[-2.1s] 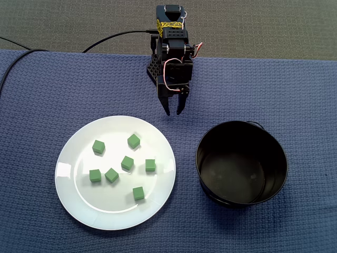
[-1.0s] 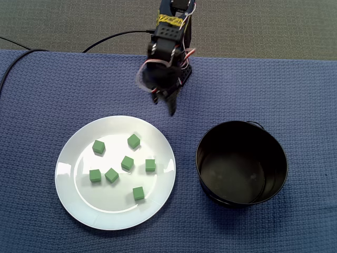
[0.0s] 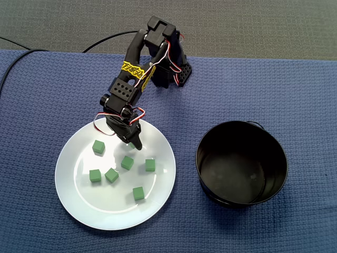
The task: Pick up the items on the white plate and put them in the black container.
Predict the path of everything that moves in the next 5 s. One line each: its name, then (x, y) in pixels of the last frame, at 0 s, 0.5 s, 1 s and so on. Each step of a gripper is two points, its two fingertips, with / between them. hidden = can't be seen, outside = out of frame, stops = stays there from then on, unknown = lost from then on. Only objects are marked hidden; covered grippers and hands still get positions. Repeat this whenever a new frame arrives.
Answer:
green cube: (133, 142) (132, 140) (142, 123) (240, 145) (241, 161) stops
green cube: (150, 165) (150, 165) (150, 165) (150, 165) (150, 165) (150, 165) (150, 165) (150, 164) (148, 161) (185, 141) (248, 132)
gripper: (125, 135)/(132, 145) (128, 135)/(129, 137) (139, 121)/(139, 123) (234, 146)/(235, 146) (238, 157)/(248, 163) (197, 136)/(208, 152) (136, 145)/(126, 166) (149, 152)/(146, 171) (152, 154)/(152, 156) (161, 127)/(161, 128) (246, 141)/(248, 141)

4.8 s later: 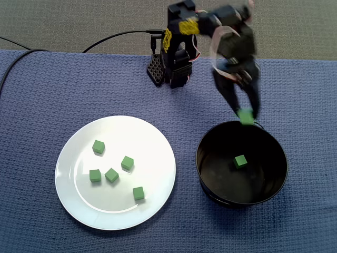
green cube: (245, 116) (253, 155) (258, 173) stops
green cube: (127, 163) (127, 163) (127, 163) (127, 163) (127, 163) (127, 163) (124, 162) (137, 134) (206, 108) (234, 160) (233, 167)
gripper: (237, 117)/(239, 117) (242, 158)/(243, 159) (220, 134)/(246, 146) (125, 130)/(148, 145) (116, 150)/(137, 165) (119, 159)/(138, 172) (118, 165)/(124, 169) (126, 156)/(127, 157) (214, 108)/(215, 107) (227, 166)/(229, 167) (229, 144)/(256, 156)

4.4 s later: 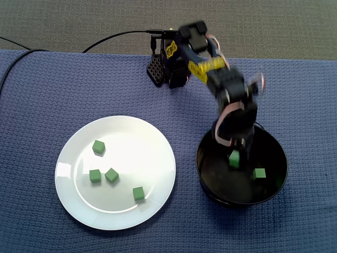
green cube: (234, 159) (233, 165) (232, 172) (231, 178) stops
green cube: (98, 147) (98, 147) (98, 147) (98, 147) (98, 147) (96, 146) (98, 143) (165, 148) (233, 152) (247, 154) (249, 155)
gripper: (230, 161)/(232, 162) (231, 155)/(254, 170) (146, 110)/(174, 118) (89, 127)/(112, 139) (83, 142)/(105, 156) (84, 148)/(90, 152) (92, 144)/(93, 146) (141, 130)/(142, 130) (241, 155)/(243, 156) (224, 139)/(252, 156) (120, 155)/(117, 183)

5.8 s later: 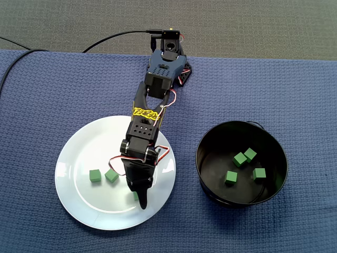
green cube: (138, 193) (138, 190) (155, 146) (247, 106) (244, 153) (244, 170) stops
green cube: (112, 175) (112, 175) (112, 175) (112, 175) (112, 175) (112, 175) (112, 175) (111, 174) (110, 174) (108, 173) (140, 152)
gripper: (138, 180)/(139, 201) (137, 185)/(137, 188) (131, 158)/(131, 159) (249, 108)/(251, 108) (240, 151)/(242, 152) (215, 120)/(245, 131) (97, 132)/(110, 159) (84, 160)/(102, 182) (104, 168)/(121, 187) (105, 173)/(112, 180) (108, 170)/(109, 172)

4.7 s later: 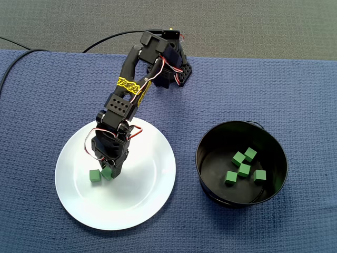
green cube: (108, 172) (161, 139) (197, 135) (222, 149) (242, 161) stops
green cube: (95, 176) (95, 176) (95, 176) (95, 176) (95, 176) (95, 176) (95, 176) (95, 176) (95, 173) (94, 170) (157, 156)
gripper: (104, 173)/(105, 174) (128, 159)/(129, 161) (237, 116)/(238, 116) (238, 153)/(239, 154) (233, 139)/(259, 155) (105, 128)/(101, 150) (93, 157)/(85, 181) (98, 164)/(94, 186) (96, 167)/(93, 182) (94, 166)/(94, 167) (99, 138)/(99, 139)

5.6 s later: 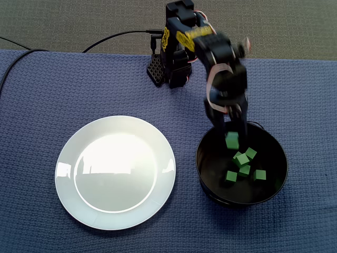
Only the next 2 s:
green cube: (232, 140) (229, 152) (226, 164) stops
gripper: (228, 142)/(229, 143) (232, 153)/(242, 157) (217, 99)/(243, 97) (174, 88)/(196, 87) (166, 115)/(184, 116)

